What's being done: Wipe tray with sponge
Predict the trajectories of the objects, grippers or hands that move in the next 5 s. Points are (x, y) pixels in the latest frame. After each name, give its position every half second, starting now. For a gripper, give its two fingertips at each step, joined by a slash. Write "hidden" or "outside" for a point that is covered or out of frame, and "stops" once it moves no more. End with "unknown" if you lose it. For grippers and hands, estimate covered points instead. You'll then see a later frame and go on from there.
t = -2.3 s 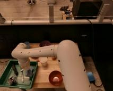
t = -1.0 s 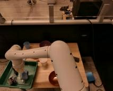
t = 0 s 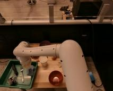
blue sponge: (31, 71) (28, 72) (26, 74) (24, 76) (28, 74) (29, 70) (28, 70) (24, 74) (24, 78) (30, 73) (29, 69)
robot's right gripper: (27, 69)/(26, 69) (25, 66)/(24, 66) (19, 70)/(19, 70) (20, 74)/(19, 74) (25, 73)/(24, 73) (27, 68)/(26, 68) (23, 66)/(22, 66) (19, 73)/(18, 73) (20, 77)/(19, 77) (26, 72)/(25, 72) (26, 65)/(25, 66)

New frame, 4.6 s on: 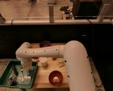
blue sponge: (31, 72) (28, 68) (22, 73) (23, 79) (26, 76) (28, 74) (31, 72) stops
robot's right gripper: (27, 70)/(26, 70) (25, 66)/(24, 66) (18, 70)/(18, 70) (19, 77)/(18, 77) (25, 73)/(25, 73) (27, 69)/(26, 70) stops

